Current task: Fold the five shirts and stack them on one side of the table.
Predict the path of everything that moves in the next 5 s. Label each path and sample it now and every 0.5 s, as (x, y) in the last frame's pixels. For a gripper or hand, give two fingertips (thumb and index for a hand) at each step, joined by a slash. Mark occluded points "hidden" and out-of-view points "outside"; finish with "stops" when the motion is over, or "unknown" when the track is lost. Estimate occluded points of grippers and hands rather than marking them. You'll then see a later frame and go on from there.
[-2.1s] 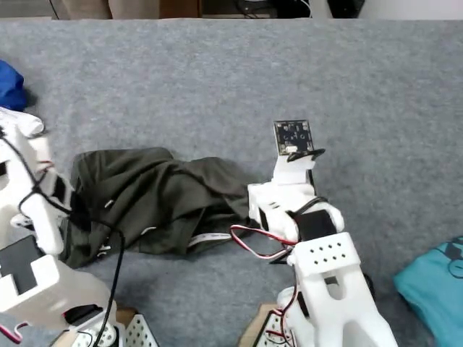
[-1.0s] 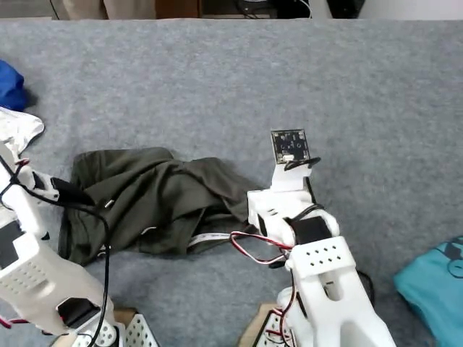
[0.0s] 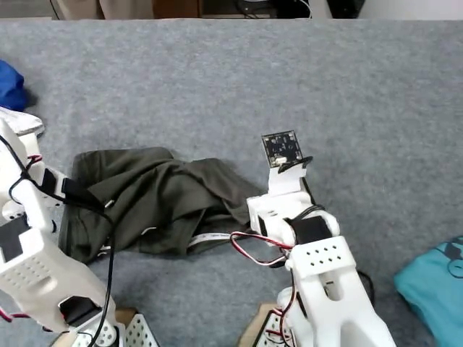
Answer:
dark olive printed shirt: (161, 203) (161, 203) (161, 203) (161, 203) (160, 203) (159, 204) (159, 204) (159, 204) (157, 205) (156, 198) (160, 167)
left gripper: (104, 208)/(58, 231) (107, 213)/(65, 236) (106, 211)/(70, 226) (105, 212)/(70, 226) (96, 214)/(71, 226) (84, 215)/(71, 222) (90, 213)/(68, 222) (86, 210)/(57, 223) (76, 215)/(63, 222) (65, 208)/(61, 214) (46, 142)/(42, 148)
right gripper: (260, 223)/(266, 221) (260, 223)/(266, 221) (259, 220)/(265, 219) (259, 220)/(265, 219) (259, 220)/(265, 219) (259, 220)/(265, 219) (259, 220)/(265, 219) (259, 220)/(265, 219) (259, 220)/(265, 218) (259, 198)/(265, 196) (258, 107)/(264, 101)

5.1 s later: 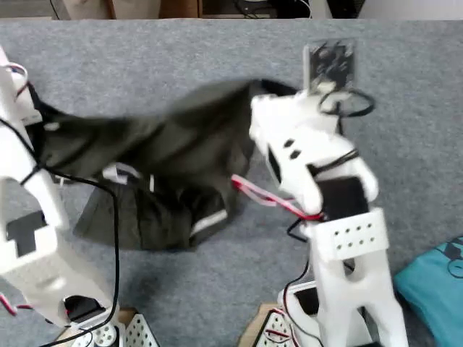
dark olive printed shirt: (161, 160) (163, 98) (160, 139) (158, 180) (155, 213) (150, 213) (147, 213) stops
left gripper: (42, 129)/(38, 134) (6, 78)/(1, 84) (35, 134)/(31, 140) (65, 190)/(60, 196) (88, 233)/(81, 243) (88, 223)/(69, 253) (65, 233)/(40, 260) (63, 242)/(43, 260) (61, 252)/(47, 260) (53, 248)/(42, 258) (45, 244)/(38, 257)
right gripper: (258, 88)/(263, 82) (317, 3)/(329, 0) (295, 72)/(305, 69) (272, 141)/(281, 138) (254, 197)/(265, 193) (253, 199)/(284, 188) (257, 202)/(286, 192) (254, 204)/(283, 193) (252, 205)/(281, 194) (214, 227)/(235, 207) (177, 249)/(190, 220)

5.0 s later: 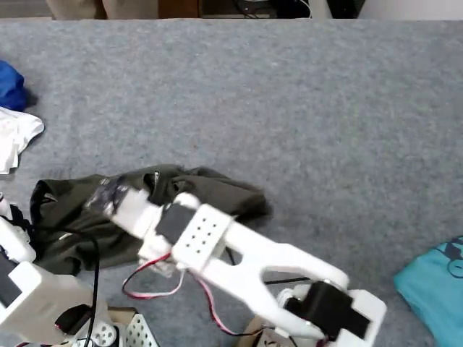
dark olive printed shirt: (143, 214) (143, 214) (143, 214) (143, 214) (144, 212) (145, 210) (144, 210) (144, 210) (144, 210) (144, 208) (147, 202)
left gripper: (45, 244)/(38, 257) (45, 244)/(38, 257) (45, 244)/(38, 257) (45, 244)/(38, 257) (43, 233)/(33, 248) (42, 226)/(26, 244) (47, 242)/(30, 259) (50, 250)/(37, 264) (53, 253)/(45, 263) (48, 248)/(43, 254) (41, 218)/(36, 224)
right gripper: (177, 249)/(190, 220) (168, 242)/(176, 202) (159, 217)/(153, 182) (164, 205)/(167, 194) (175, 180)/(179, 174) (196, 155)/(201, 149) (197, 155)/(202, 149) (197, 155)/(202, 149) (197, 156)/(202, 149) (199, 155)/(205, 149) (208, 147)/(215, 141)

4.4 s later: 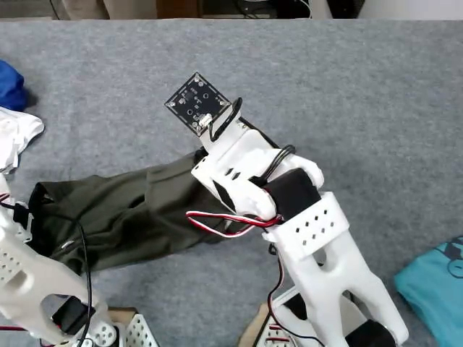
dark olive printed shirt: (144, 210) (146, 203) (148, 197) (169, 186) (190, 175) (210, 171) (228, 177) (177, 141) (182, 148) (184, 146) (187, 145)
blue shirt: (6, 86) (6, 86) (6, 86) (6, 86) (6, 86) (6, 86) (6, 86) (6, 86) (6, 86) (6, 86) (16, 77)
left gripper: (49, 254)/(45, 260) (42, 224)/(38, 230) (35, 194)/(30, 200) (24, 185)/(19, 191) (12, 176)/(8, 181) (5, 166)/(1, 172) (3, 156)/(0, 162) (9, 100)/(3, 103) (41, 78)/(33, 81) (60, 58)/(54, 60) (73, 62)/(68, 64)
right gripper: (198, 157)/(203, 150) (207, 149)/(213, 142) (216, 141)/(224, 134) (283, 116)/(292, 111) (350, 91)/(361, 88) (410, 82)/(419, 78) (457, 94)/(462, 87) (327, 0)/(347, 0) (259, 1)/(271, 0) (261, 13)/(269, 12) (269, 13)/(277, 12)

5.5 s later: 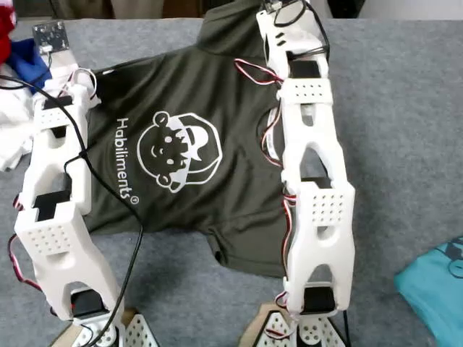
dark olive printed shirt: (191, 145) (194, 147) (194, 155) (194, 172) (194, 177) (195, 182) (193, 186) (191, 189) (189, 191) stops
blue shirt: (29, 65) (39, 67) (30, 70) (32, 56) (43, 53) (48, 54) stops
white shirt: (14, 121) (17, 127) (16, 123) (28, 121) (33, 121) stops
red shirt: (4, 33) (13, 48) (25, 31) (9, 59) stops
left gripper: (85, 72)/(80, 74) (100, 74)/(94, 76) (109, 90)/(103, 93) (110, 121)/(105, 124) (107, 153)/(102, 156) (102, 181)/(97, 185) (92, 195)/(87, 199) (85, 206)/(79, 209) (76, 217)/(71, 220) (74, 220)/(68, 223) (70, 210)/(62, 217)
right gripper: (279, 10)/(286, 9) (288, 16)/(295, 14) (289, 45)/(297, 44) (288, 92)/(295, 92) (287, 130)/(294, 130) (291, 173)/(298, 173) (298, 195)/(305, 195) (301, 209)/(308, 209) (301, 215)/(309, 215) (299, 227)/(306, 228) (289, 226)/(300, 225)
human hand: outside outside (17, 56)/(32, 62) (1, 35)/(9, 38) outside outside outside outside outside outside outside

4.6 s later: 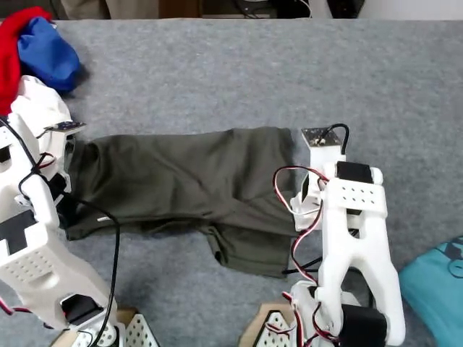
left gripper: (73, 220)/(68, 224) (69, 207)/(60, 216) (65, 194)/(52, 207) (66, 182)/(51, 197) (74, 172)/(58, 187) (74, 172)/(58, 187) (74, 172)/(58, 187) (77, 159)/(58, 174) (90, 139)/(67, 155) (101, 141)/(81, 153) (95, 147)/(86, 152)
right gripper: (298, 230)/(305, 231) (287, 225)/(299, 224) (276, 221)/(293, 217) (258, 214)/(278, 207) (235, 207)/(255, 198) (236, 221)/(255, 213) (224, 249)/(240, 240) (232, 226)/(248, 219) (242, 164)/(266, 158) (246, 153)/(268, 148) (250, 148)/(260, 146)

